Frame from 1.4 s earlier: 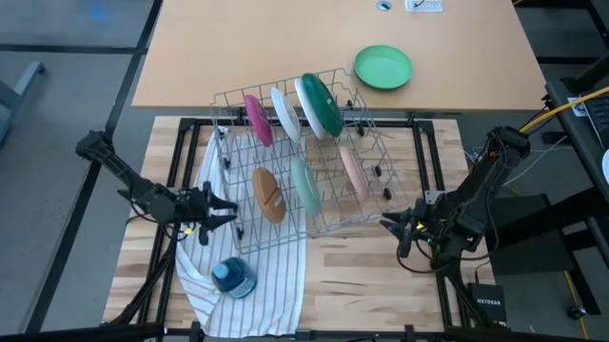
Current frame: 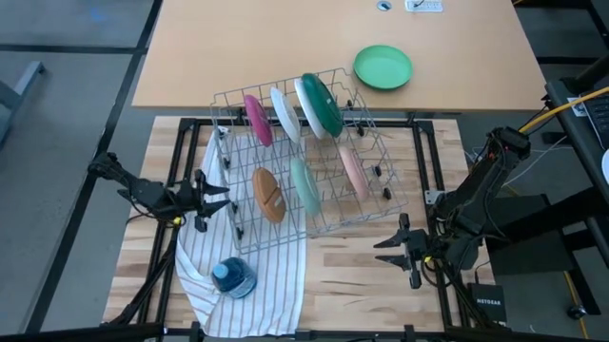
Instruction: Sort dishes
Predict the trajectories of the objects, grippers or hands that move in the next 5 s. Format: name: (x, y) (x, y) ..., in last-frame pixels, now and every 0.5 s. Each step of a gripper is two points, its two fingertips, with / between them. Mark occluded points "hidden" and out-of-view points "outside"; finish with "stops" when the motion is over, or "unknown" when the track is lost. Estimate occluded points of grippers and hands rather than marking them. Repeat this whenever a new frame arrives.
robot's left gripper: (229, 190)/(230, 200) (230, 191)/(231, 201) (230, 191)/(231, 201) (230, 191)/(231, 201) (229, 186)/(231, 196) (228, 173)/(231, 182) stops
robot's right gripper: (375, 257)/(374, 247) (343, 256)/(341, 247) (356, 236)/(354, 227) (375, 223)/(374, 214) (378, 224)/(378, 216) (377, 225)/(377, 216) (377, 224)/(377, 216) (377, 225)/(377, 216) (377, 226)/(377, 217) (377, 226)/(377, 218) (377, 220)/(377, 211)

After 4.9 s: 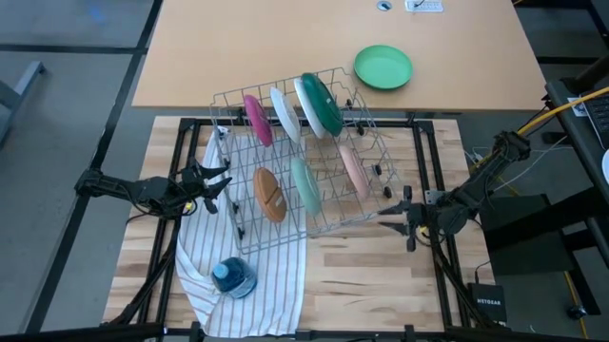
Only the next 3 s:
robot's right gripper: (378, 223)/(378, 215) (377, 201)/(378, 194) (383, 187)/(385, 180) (389, 182)/(390, 176) stops

